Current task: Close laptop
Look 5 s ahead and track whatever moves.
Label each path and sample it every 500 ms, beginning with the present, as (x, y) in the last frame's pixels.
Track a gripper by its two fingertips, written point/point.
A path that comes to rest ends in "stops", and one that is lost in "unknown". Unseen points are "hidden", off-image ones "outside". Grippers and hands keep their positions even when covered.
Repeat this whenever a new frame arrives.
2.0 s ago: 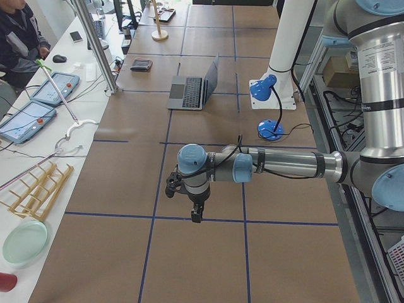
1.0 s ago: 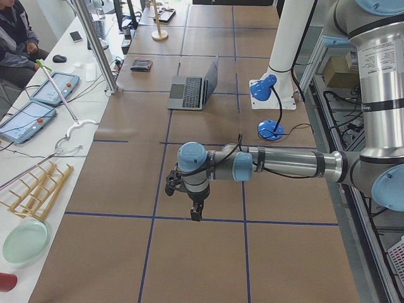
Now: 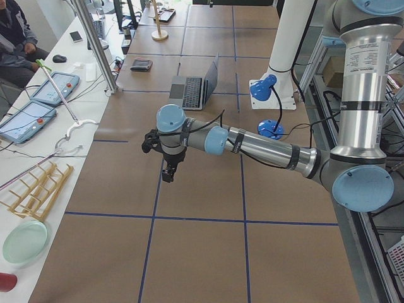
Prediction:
robot's left gripper: (171, 177)/(181, 159) (186, 155)/(194, 139) (209, 135)/(214, 119) (221, 122)/(224, 108) (224, 105)/(225, 101) (225, 93)/(225, 93) (224, 86)/(224, 86) (216, 86)/(216, 85) (209, 84)/(209, 84) (205, 83)/(205, 83) (205, 84)/(205, 84)
robot's right gripper: (210, 12)/(208, 10) (212, 25)/(211, 25) (221, 40)/(219, 41) (230, 52)/(228, 52) (231, 59)/(231, 59) (232, 63)/(232, 63) (225, 61)/(225, 61) (220, 60)/(220, 60) (215, 59)/(215, 59) (208, 57)/(208, 57) (200, 55)/(200, 55)

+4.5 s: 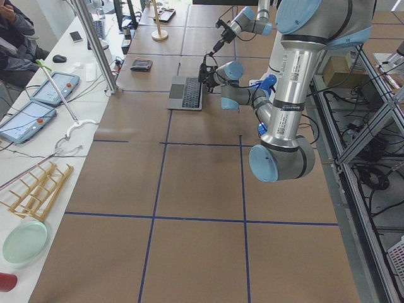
robot's left gripper: (205, 83)/(205, 83) (205, 84)/(205, 84) (200, 83)/(200, 83) (191, 88)/(191, 88) (186, 93)/(186, 93) (184, 101)/(184, 101) (186, 102)/(186, 101) (191, 111)/(190, 99) (195, 136)/(198, 123) (179, 168)/(187, 153) (177, 197)/(185, 177)
robot's right gripper: (208, 57)/(208, 57) (200, 55)/(200, 55) (197, 56)/(197, 56) (194, 59)/(194, 59) (190, 67)/(190, 67) (189, 75)/(189, 75) (188, 73)/(190, 71) (191, 61)/(194, 55) (194, 47)/(194, 40) (198, 25)/(195, 19) (207, 12)/(204, 6)

